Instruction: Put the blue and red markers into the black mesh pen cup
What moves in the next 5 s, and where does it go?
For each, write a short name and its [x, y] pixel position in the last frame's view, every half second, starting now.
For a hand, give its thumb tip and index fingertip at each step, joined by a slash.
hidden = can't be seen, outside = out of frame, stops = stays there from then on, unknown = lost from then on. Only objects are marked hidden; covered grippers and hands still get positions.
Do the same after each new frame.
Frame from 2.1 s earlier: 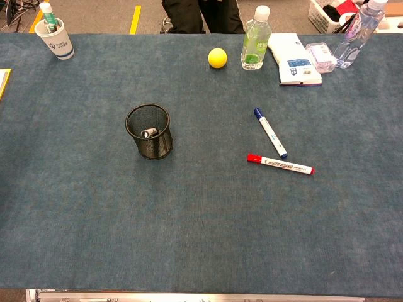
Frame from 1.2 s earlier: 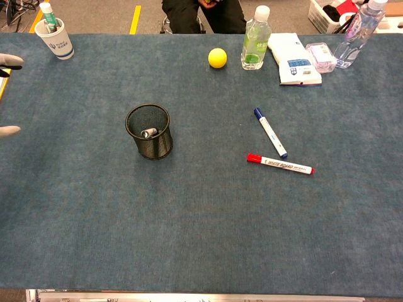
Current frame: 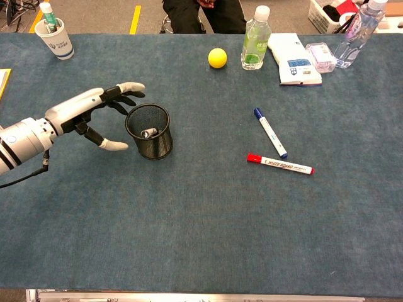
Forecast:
black mesh pen cup: [150, 131] [150, 131] [151, 132] [154, 133] [152, 126] [142, 116] [131, 109] [127, 111] stops
black marker: [150, 133] [150, 133] [151, 133] [155, 134] [154, 128] [145, 118] [133, 111] [130, 113] stops
left robot hand: [127, 147]/[144, 87] [141, 150]/[156, 95] [147, 150]/[162, 103] [153, 150]/[162, 106] [152, 144]/[157, 99] [142, 136]/[149, 87] [130, 131]/[138, 77] [127, 133]/[135, 79] stops
right robot hand: outside outside outside outside outside outside [321, 128]/[300, 99] [296, 144]/[279, 123] [287, 148]/[278, 135] [281, 148]/[274, 137] [277, 148]/[270, 138]

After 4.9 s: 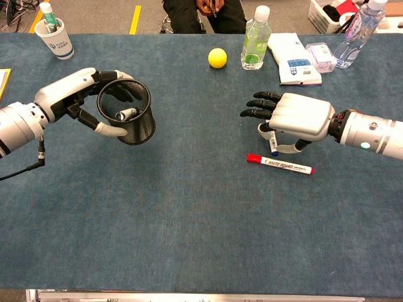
black mesh pen cup: [127, 111] [126, 113] [121, 110] [119, 110] [122, 107] [132, 104] [144, 103] [152, 102] [148, 100] [137, 101] [134, 104]
blue marker: [271, 130] [271, 131] [271, 130] [277, 130] [275, 120] [240, 78] [181, 37] [140, 50] [128, 79] [130, 90] [130, 94]
black marker: [128, 114] [128, 115] [123, 113] [122, 113] [125, 109] [134, 106] [146, 104] [153, 102] [151, 101] [145, 102] [144, 105]
left robot hand: [127, 133]/[134, 79] [126, 134]/[133, 81] [120, 131]/[127, 79] [120, 131]/[126, 79] [122, 128]/[129, 75] [132, 124]/[139, 72] [144, 123]/[151, 70] [151, 121]/[159, 68] [147, 120]/[155, 67] [136, 120]/[144, 68] [134, 123]/[142, 71]
right robot hand: [276, 148]/[269, 138] [282, 148]/[274, 137] [273, 148]/[264, 138] [269, 145]/[266, 136] [262, 129]/[261, 119] [227, 79]/[228, 67] [167, 27]/[170, 15] [122, 29]/[118, 6] [144, 55]/[129, 15] [231, 73]/[221, 38] [268, 119]/[266, 94]

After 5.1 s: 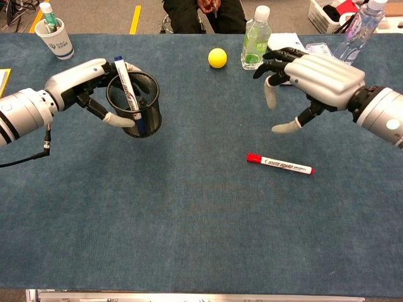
blue marker: [130, 94] [129, 97] [127, 97] [123, 95] [122, 95] [122, 95] [122, 95] [121, 94] [122, 94] [123, 93] [130, 93]
red marker: [280, 164] [280, 164] [280, 164] [280, 164] [279, 165] [279, 166] [278, 166] [279, 165] [279, 165] [271, 147] [240, 104]
black marker: [144, 106] [142, 108] [140, 108] [135, 105] [135, 105] [135, 105] [136, 106] [135, 104] [135, 105] [136, 104] [143, 104]
left robot hand: [133, 124]/[142, 72] [133, 126]/[140, 74] [130, 126]/[138, 74] [126, 124]/[134, 72] [126, 124]/[133, 71] [127, 124]/[134, 72] [127, 124]/[134, 72] [126, 123]/[133, 71] [127, 124]/[133, 71] [127, 123]/[135, 70] [134, 123]/[142, 69]
right robot hand: [273, 130]/[272, 107] [268, 159]/[269, 142] [261, 160]/[264, 148] [255, 160]/[258, 151] [257, 166]/[256, 154] [260, 171]/[257, 153] [260, 169]/[256, 153] [258, 169]/[257, 157] [258, 169]/[258, 159] [251, 148]/[252, 137] [221, 98]/[224, 85]

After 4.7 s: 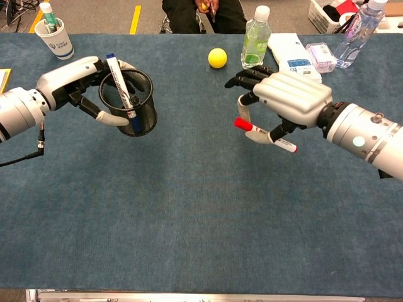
black mesh pen cup: [128, 102] [140, 104] [152, 107] [163, 108] [169, 106] [152, 106] [139, 113] [131, 123] [128, 124] stops
blue marker: [123, 92] [135, 93] [147, 97] [158, 98] [166, 96] [152, 96] [139, 103] [130, 114] [130, 116] [127, 115] [126, 115]
red marker: [266, 135] [224, 83] [178, 49] [150, 49] [137, 65] [144, 108] [132, 116] [125, 126] [123, 128] [120, 126] [119, 125]
black marker: [137, 103] [147, 104] [159, 108] [170, 109] [178, 106] [162, 107] [147, 116] [139, 125] [137, 125] [133, 126] [131, 126]
left robot hand: [128, 122]/[135, 69] [139, 123]/[147, 70] [150, 127]/[159, 73] [161, 128]/[170, 73] [167, 126]/[178, 70] [150, 126]/[157, 73] [138, 132]/[144, 82] [129, 141]/[136, 96] [127, 142]/[142, 100] [119, 141]/[136, 95] [97, 128]/[113, 76]
right robot hand: [246, 134]/[247, 123] [205, 75]/[208, 60] [158, 35]/[163, 20] [128, 35]/[134, 21] [113, 55]/[116, 37] [151, 57]/[142, 0] [256, 67]/[234, 7] [282, 69]/[263, 9] [290, 69]/[273, 11] [300, 67]/[285, 16] [318, 75]/[306, 27]

